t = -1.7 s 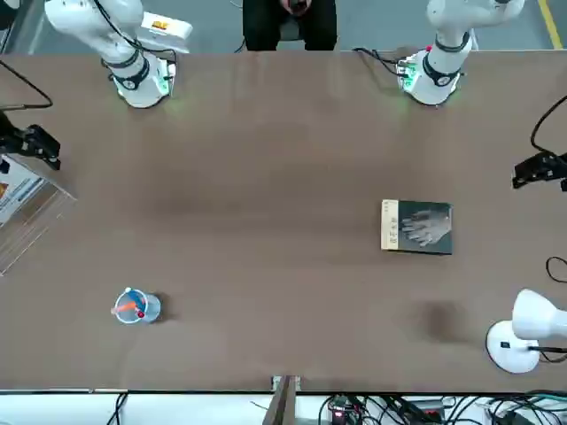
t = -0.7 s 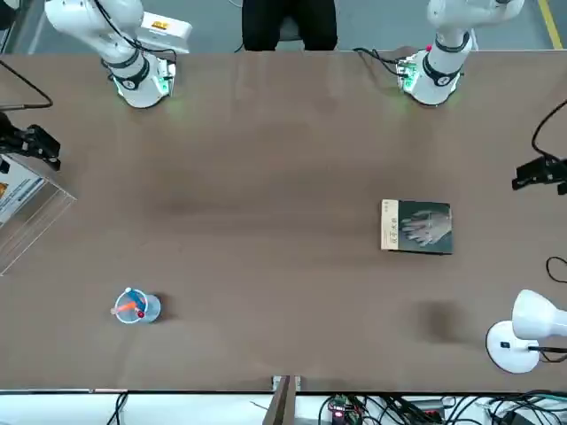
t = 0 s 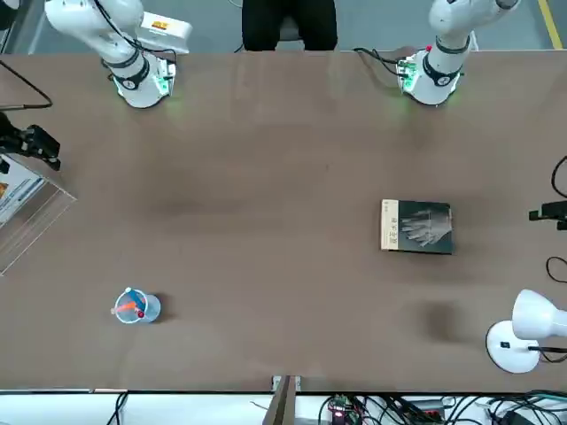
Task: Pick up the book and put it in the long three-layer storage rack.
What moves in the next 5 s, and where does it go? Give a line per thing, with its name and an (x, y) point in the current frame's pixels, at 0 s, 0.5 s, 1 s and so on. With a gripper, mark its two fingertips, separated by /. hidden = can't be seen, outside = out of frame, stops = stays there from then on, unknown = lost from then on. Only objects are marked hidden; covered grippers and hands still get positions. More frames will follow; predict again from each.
right gripper: (530, 217)/(557, 228) (515, 218)/(538, 230) (500, 219)/(520, 232) (487, 222)/(502, 235) (477, 227)/(490, 239) (470, 231)/(480, 243) (463, 233)/(472, 246) (457, 235)/(464, 247) (454, 238)/(461, 249) (448, 238)/(455, 249) (443, 238)/(450, 249)

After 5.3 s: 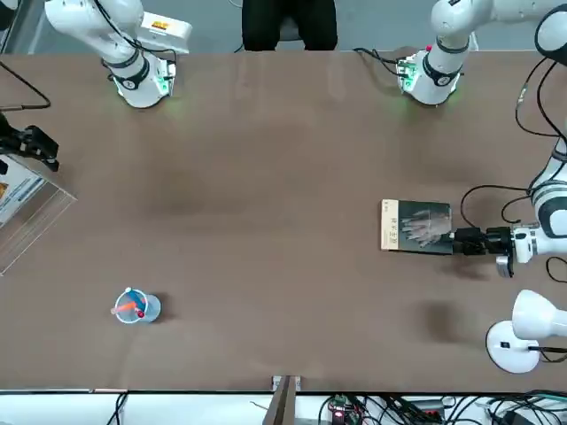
dark green book with hands on the cover: (416, 227) (416, 227) (416, 227) (416, 227) (415, 227) (413, 226) (411, 224) (409, 223) (408, 222) (409, 220) (403, 216)
right gripper: (441, 237)/(447, 249) (439, 236)/(446, 248) (438, 236)/(443, 244) (437, 235)/(440, 241) (435, 235)/(438, 239) (433, 235)/(436, 239) (432, 235)/(434, 239) (432, 234)/(433, 238) (432, 233)/(434, 237) (434, 231)/(436, 236) (429, 230)/(431, 234)

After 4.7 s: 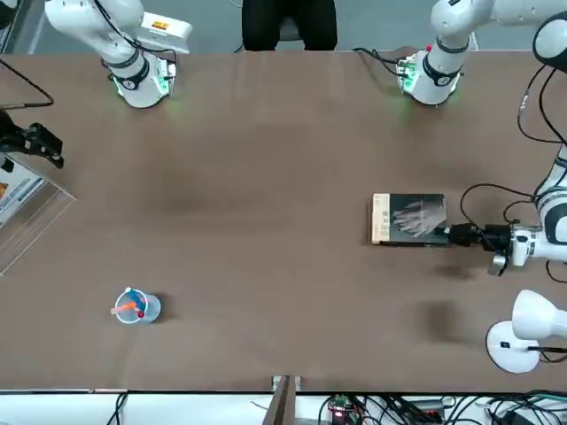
dark green book with hands on the cover: (409, 219) (398, 214) (385, 211) (366, 212) (343, 214) (313, 208) (280, 204) (247, 200) (224, 196) (214, 197) (205, 199)
left gripper: (61, 167)/(12, 172) (62, 168)/(12, 172) (63, 169)/(13, 174) (67, 175)/(18, 179) (74, 182)/(26, 187) (87, 203)/(41, 207) (101, 218)/(60, 222) (112, 228)/(78, 233) (113, 228)/(89, 235) (110, 230)/(94, 236) (107, 231)/(99, 236)
right gripper: (435, 230)/(437, 235) (425, 229)/(426, 234) (413, 229)/(415, 234) (396, 232)/(398, 236) (375, 232)/(377, 237) (345, 228)/(347, 231) (311, 223)/(313, 226) (278, 218)/(280, 221) (253, 212)/(255, 215) (244, 212)/(245, 215) (234, 212)/(236, 214)

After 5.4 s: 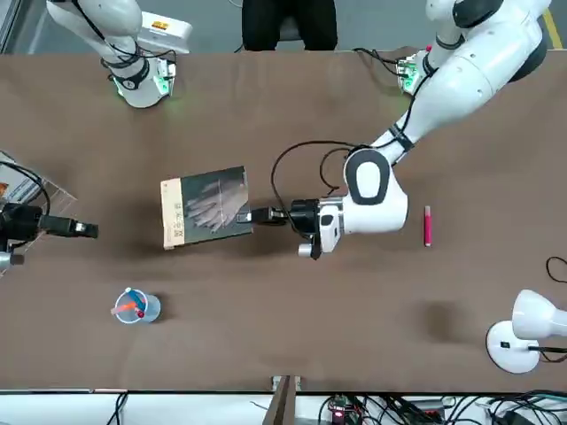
left gripper: (98, 231)/(96, 235) (108, 234)/(113, 236) (116, 232)/(126, 234) (129, 228)/(139, 230) (142, 225)/(152, 227) (155, 221)/(166, 223) (163, 216)/(172, 219) (172, 211)/(178, 215) (176, 207)/(180, 212) (182, 204)/(183, 209) (185, 202)/(186, 206)

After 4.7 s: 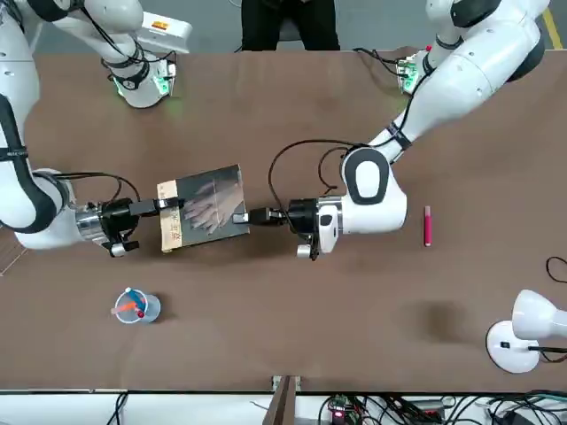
dark green book with hands on the cover: (203, 208) (203, 208) (203, 209) (197, 210) (185, 214) (158, 221) (126, 226) (97, 229) (71, 229) (50, 223) (26, 214)
left gripper: (184, 203)/(185, 207) (186, 201)/(187, 205) (189, 200)/(189, 204) (185, 200)/(185, 205) (172, 203)/(172, 208) (146, 209)/(146, 213) (116, 213)/(116, 218) (83, 216)/(82, 221) (52, 217)/(51, 221) (32, 212)/(31, 217) outside
right gripper: (233, 218)/(235, 220) (233, 218)/(235, 220) (233, 218)/(236, 221) (232, 218)/(238, 222) (231, 218)/(241, 223) (233, 220)/(245, 227) (239, 224)/(254, 232) (256, 222)/(277, 233) (275, 221)/(301, 235) (302, 225)/(335, 239) (317, 227)/(353, 240)

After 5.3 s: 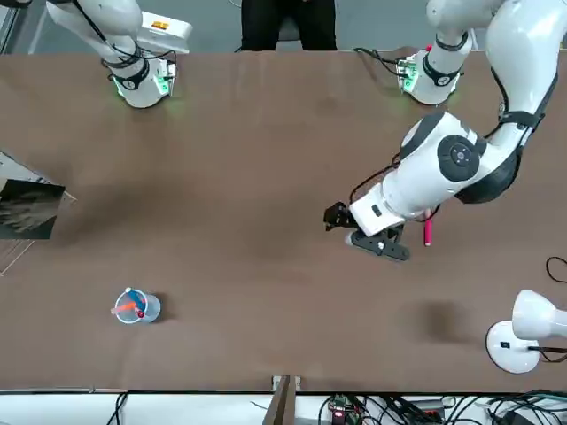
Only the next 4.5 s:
dark green book with hands on the cover: (12, 208) (1, 202) (0, 200) (0, 199) (0, 200) (0, 201) (0, 205) (0, 209) (0, 213) (0, 217)
right gripper: (326, 228)/(363, 241) (360, 228)/(399, 240) (396, 226)/(438, 238) (434, 231)/(475, 239) (465, 229)/(505, 236) (466, 226)/(508, 232) (473, 223)/(516, 228) (485, 217)/(530, 220) (501, 206)/(548, 210) (504, 203)/(552, 206)

